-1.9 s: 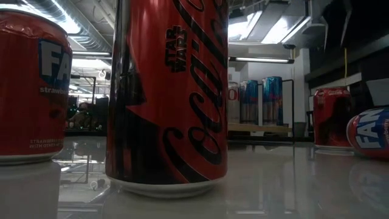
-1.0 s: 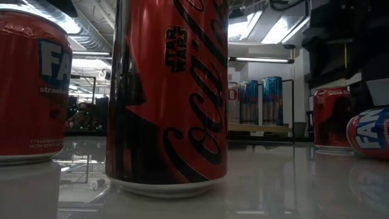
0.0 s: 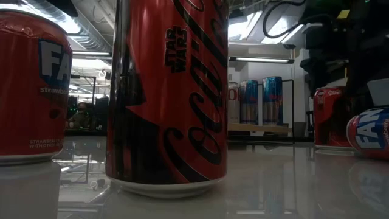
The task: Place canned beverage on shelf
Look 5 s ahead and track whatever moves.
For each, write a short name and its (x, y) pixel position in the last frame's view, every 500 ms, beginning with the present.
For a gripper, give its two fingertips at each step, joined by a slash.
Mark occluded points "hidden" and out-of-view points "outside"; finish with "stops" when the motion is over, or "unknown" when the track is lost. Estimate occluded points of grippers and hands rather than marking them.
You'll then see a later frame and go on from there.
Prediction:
red and black Coca-Cola can: (333, 119) (333, 119) (330, 119) (325, 119) stops
left gripper: (75, 17)/(64, 7) (75, 17)/(64, 7) (75, 17)/(64, 7) (75, 17)/(64, 7) (75, 17)/(64, 7) (75, 17)/(64, 7) (75, 17)/(64, 7) (79, 12)/(69, 1) (63, 25)/(52, 0) (60, 21)/(43, 0) (44, 30)/(21, 0)
right gripper: (333, 106)/(356, 112) (325, 110)/(346, 113) (320, 113)/(332, 115) (327, 119)/(317, 119) (329, 120)/(313, 121) stops

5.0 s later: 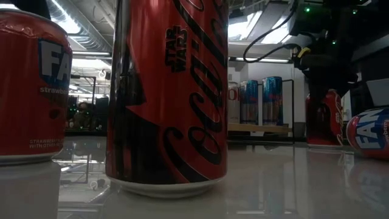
red strawberry Fanta can: (23, 87) (24, 87) (25, 88) (24, 88) (24, 88) (24, 88) (23, 88) (22, 88) (22, 88) (33, 90) (40, 91)
left gripper: (44, 30)/(21, 0) (41, 30)/(17, 0) (50, 24)/(28, 0) (53, 21)/(33, 0) (50, 32)/(30, 0) (48, 37)/(29, 0) (43, 40)/(34, 16) (42, 48)/(38, 33) (47, 61)/(41, 52) (52, 63)/(53, 55) (55, 64)/(60, 57)

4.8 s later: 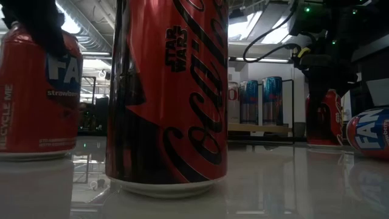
red strawberry Fanta can: (40, 91) hidden hidden hidden hidden (242, 1) (242, 20) (239, 56) (228, 69) (218, 83) (218, 83)
left gripper: (55, 64)/(60, 57) outside outside outside outside outside outside (234, 33)/(219, 31) (227, 49)/(212, 45) (220, 64)/(205, 60) (220, 64)/(205, 60)
right gripper: (329, 120)/(312, 122) (329, 120)/(312, 122) (329, 120)/(312, 122) (329, 120)/(312, 122) (329, 120)/(312, 122) (329, 117)/(312, 118) (328, 108)/(310, 107) stops

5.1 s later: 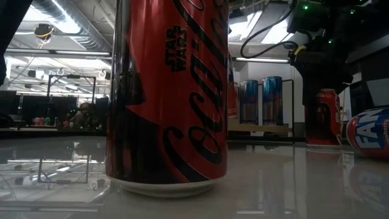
left gripper: (220, 64)/(205, 60) (220, 64)/(205, 60) (220, 64)/(205, 60) (220, 64)/(205, 60) (220, 64)/(205, 60) (221, 65)/(206, 60) (221, 65)/(206, 60) (223, 65)/(200, 60) (224, 61)/(191, 57) (219, 45)/(178, 42) (202, 24)/(161, 21)

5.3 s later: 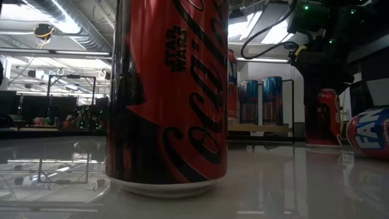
red and black Coca-Cola can: (323, 119) (322, 119) (302, 95) (275, 66) (253, 83) (252, 94) (250, 99) stops
left gripper: (188, 12)/(149, 9) outside (146, 40)/(125, 33) (146, 58)/(126, 55) stops
right gripper: (328, 108)/(310, 107) (328, 108)/(309, 106) (311, 84)/(292, 80) (288, 58)/(268, 51) (264, 73)/(244, 70) (261, 85)/(241, 82) (260, 89)/(240, 86) (254, 83)/(233, 78) (248, 76)/(227, 70) (252, 76)/(232, 70) (270, 86)/(255, 81)

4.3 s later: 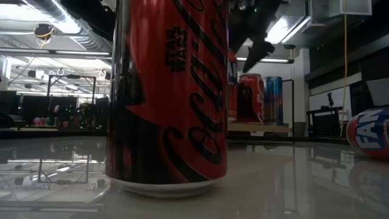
right gripper: (244, 72)/(222, 66) (263, 82)/(246, 77) (281, 92)/(269, 87) (276, 99)/(268, 96) (262, 102)/(256, 99) (256, 103)/(251, 100) (261, 87)/(254, 87) (257, 68)/(250, 65) outside outside outside

